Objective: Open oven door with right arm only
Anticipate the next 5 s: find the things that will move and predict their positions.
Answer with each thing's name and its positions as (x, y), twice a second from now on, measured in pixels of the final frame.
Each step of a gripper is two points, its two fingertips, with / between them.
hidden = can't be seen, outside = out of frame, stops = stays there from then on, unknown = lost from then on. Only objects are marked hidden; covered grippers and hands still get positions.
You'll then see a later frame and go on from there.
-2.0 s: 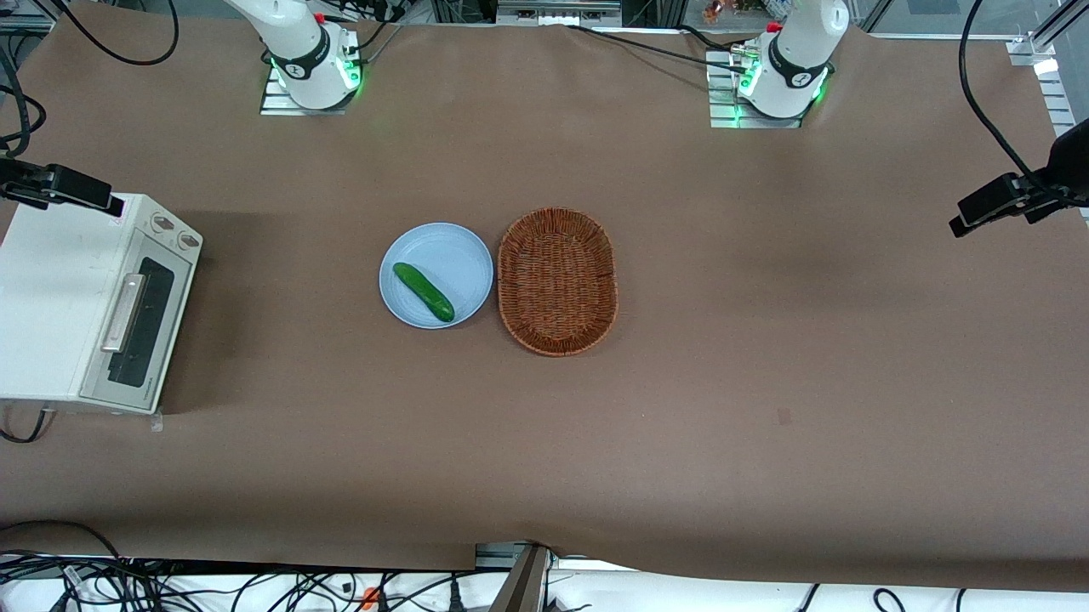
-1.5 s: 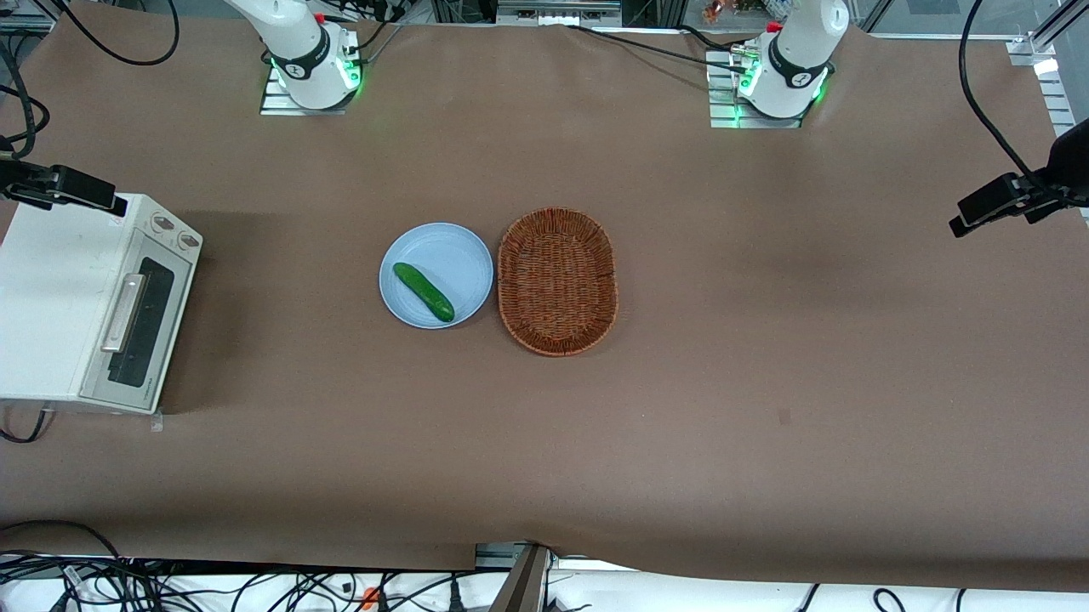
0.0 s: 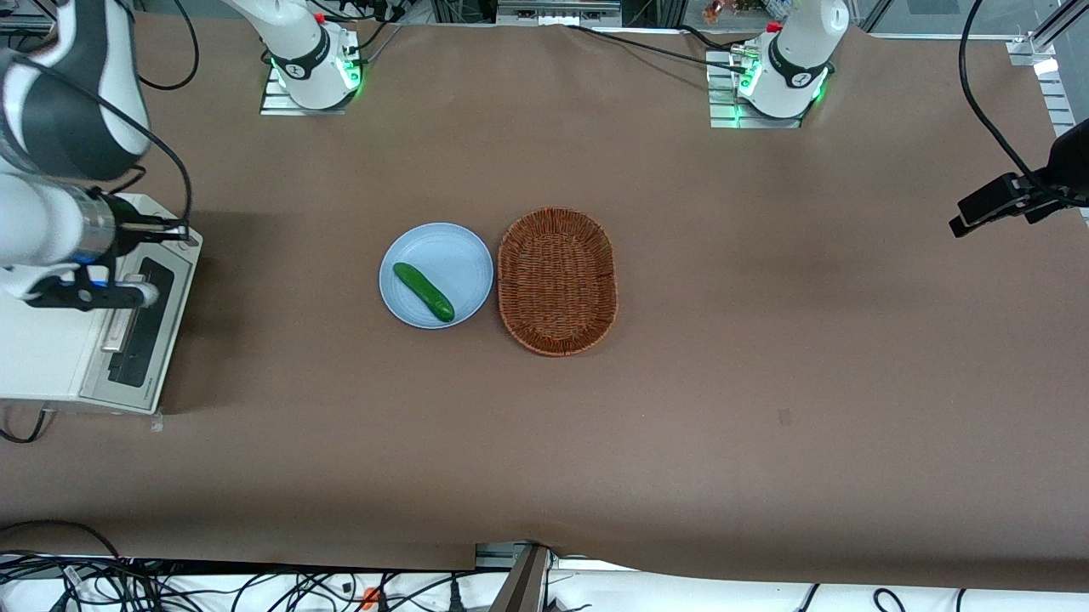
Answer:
toaster oven door: (141, 325) (141, 325) (141, 325) (141, 325) (141, 325) (141, 325) (141, 325) (145, 325) (158, 326) (177, 328) (192, 331)
gripper: (163, 231)/(184, 232) (194, 267)/(194, 267) (160, 283)/(161, 283) (125, 284)/(126, 284) (121, 286)/(122, 286) (120, 289)/(121, 289) (123, 292)/(123, 292) (137, 293)/(137, 293) (180, 301)/(180, 301) (215, 311)/(216, 311) (252, 324)/(252, 324)

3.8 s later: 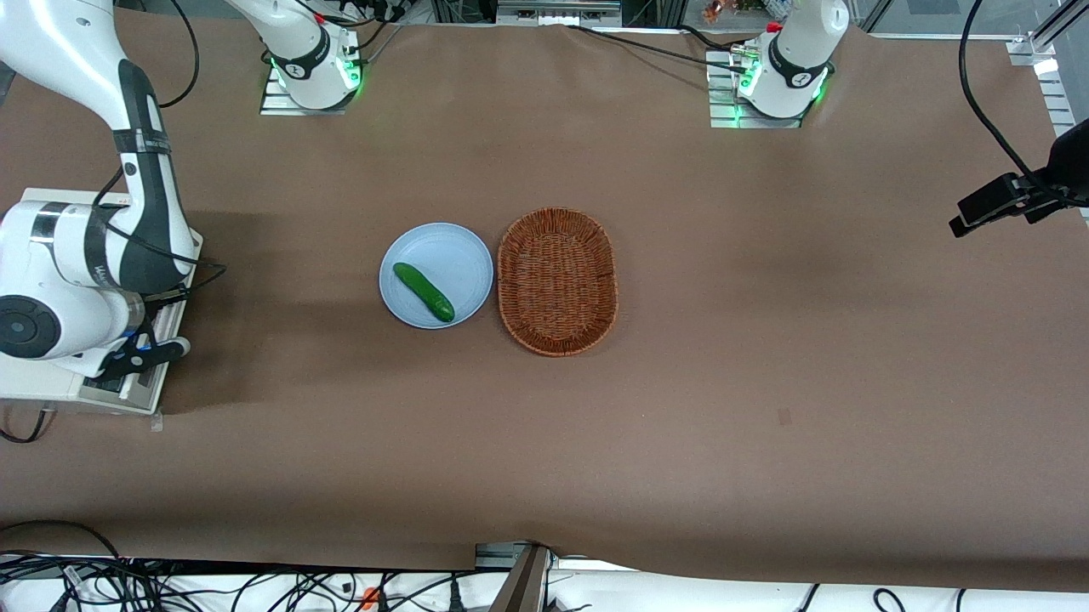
toaster oven door: (151, 325) (171, 327) (189, 330) (199, 333) (208, 335) stops
gripper: (165, 298)/(166, 298) (205, 308)/(205, 308) (239, 319)/(240, 319) (263, 330)/(264, 330) (264, 331)/(264, 331) (265, 331)/(266, 331) (278, 327)/(279, 327) (270, 323)/(270, 323) (228, 304)/(242, 304) (185, 277)/(218, 275) (130, 242)/(190, 238)

